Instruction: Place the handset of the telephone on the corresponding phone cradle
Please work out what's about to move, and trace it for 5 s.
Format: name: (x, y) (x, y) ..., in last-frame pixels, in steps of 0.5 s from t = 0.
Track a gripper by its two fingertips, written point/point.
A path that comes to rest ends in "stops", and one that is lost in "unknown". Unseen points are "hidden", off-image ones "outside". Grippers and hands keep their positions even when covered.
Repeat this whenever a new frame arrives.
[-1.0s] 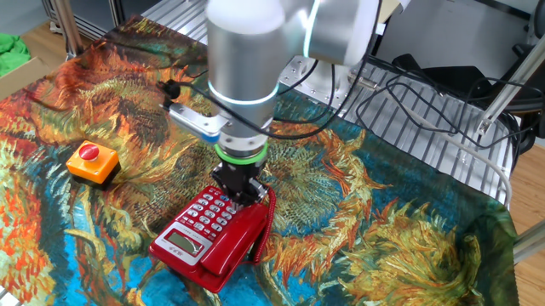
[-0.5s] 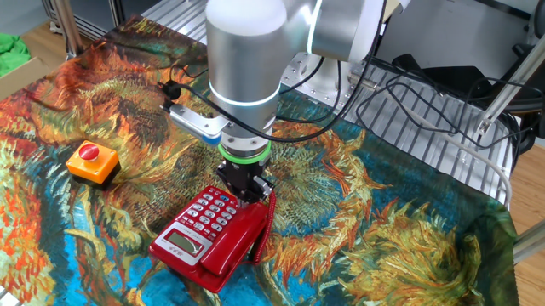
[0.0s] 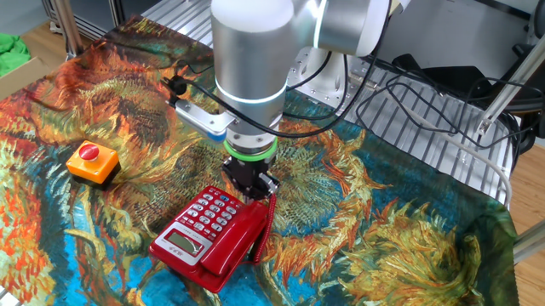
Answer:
gripper: (251, 200)/(251, 200) (250, 198)/(250, 198) (255, 196)/(255, 196) (255, 196)/(255, 196) (256, 194)/(256, 194) (266, 185)/(266, 185) (267, 189)/(267, 189) (269, 193)/(269, 193) (270, 197)/(270, 197) (265, 203)/(265, 203) (263, 206)/(263, 206)

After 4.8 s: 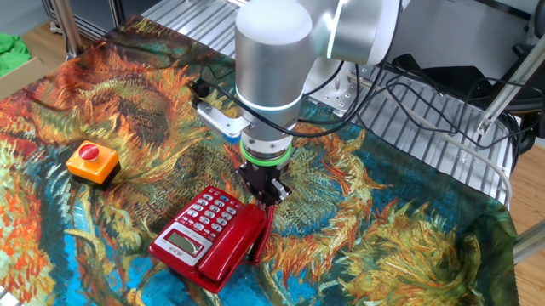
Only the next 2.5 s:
gripper: (264, 205)/(264, 205) (263, 206)/(263, 206) (262, 200)/(262, 200) (251, 189)/(246, 186) (243, 178)/(235, 174) (242, 173)/(233, 168)

